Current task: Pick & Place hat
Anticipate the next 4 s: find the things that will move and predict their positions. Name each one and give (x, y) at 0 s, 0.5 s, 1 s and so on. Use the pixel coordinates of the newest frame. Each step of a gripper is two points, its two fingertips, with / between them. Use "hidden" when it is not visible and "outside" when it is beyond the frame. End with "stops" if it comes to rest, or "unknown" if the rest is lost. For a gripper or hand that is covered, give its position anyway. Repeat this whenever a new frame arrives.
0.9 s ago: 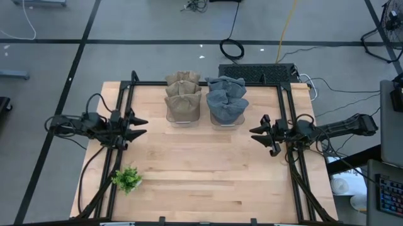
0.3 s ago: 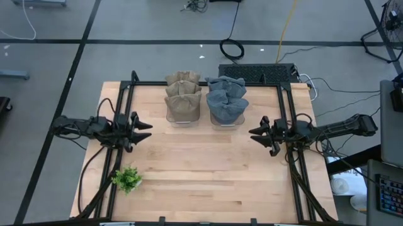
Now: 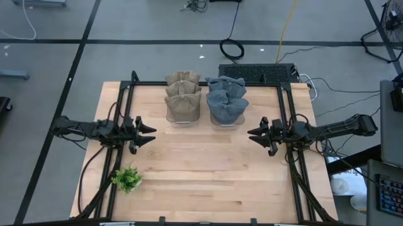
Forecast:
robot's left gripper: (157, 131)/(155, 138) (157, 131)/(156, 138) (159, 123)/(160, 130) (161, 126)/(162, 132) stops
robot's right gripper: (248, 138)/(247, 134) (246, 134)/(246, 130) (250, 124)/(252, 122) stops

